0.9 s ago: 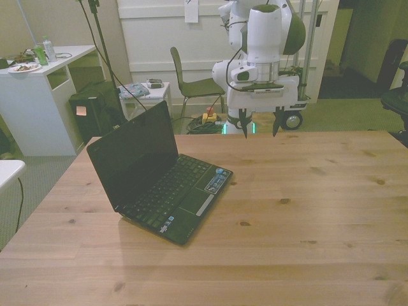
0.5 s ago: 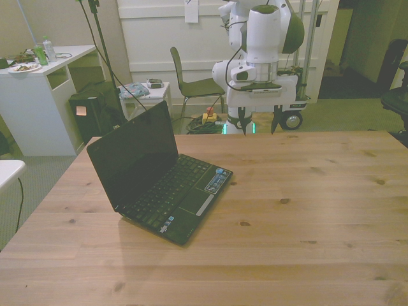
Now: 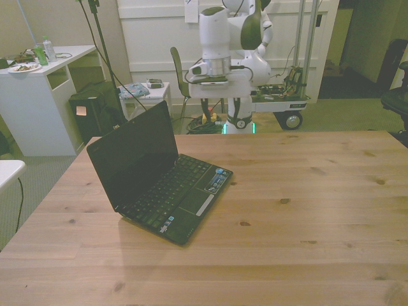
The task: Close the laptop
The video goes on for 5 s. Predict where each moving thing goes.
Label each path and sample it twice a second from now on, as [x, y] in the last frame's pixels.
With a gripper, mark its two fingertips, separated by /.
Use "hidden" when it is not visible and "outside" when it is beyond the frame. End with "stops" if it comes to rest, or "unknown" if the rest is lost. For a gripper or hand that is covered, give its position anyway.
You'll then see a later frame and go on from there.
black laptop: [158, 175] [158, 175] [158, 175] [158, 175] [158, 175] [158, 175] [158, 175] [159, 176] [166, 178] [173, 186] [175, 194]
robot gripper: [210, 124]/[235, 123] [171, 117]/[191, 117] [135, 113]/[155, 112] [103, 114]/[122, 114] [88, 120]/[109, 122] [77, 127]/[98, 130] [91, 134]/[113, 134] [115, 129]/[118, 129] [128, 141]/[131, 141] [144, 163]/[147, 163] [163, 190]/[166, 190]

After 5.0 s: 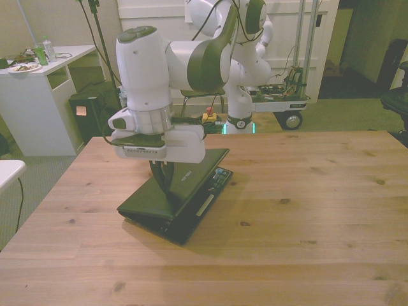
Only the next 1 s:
robot gripper: [164, 193]/[168, 193] [178, 181]/[181, 181] [185, 175]/[188, 175]

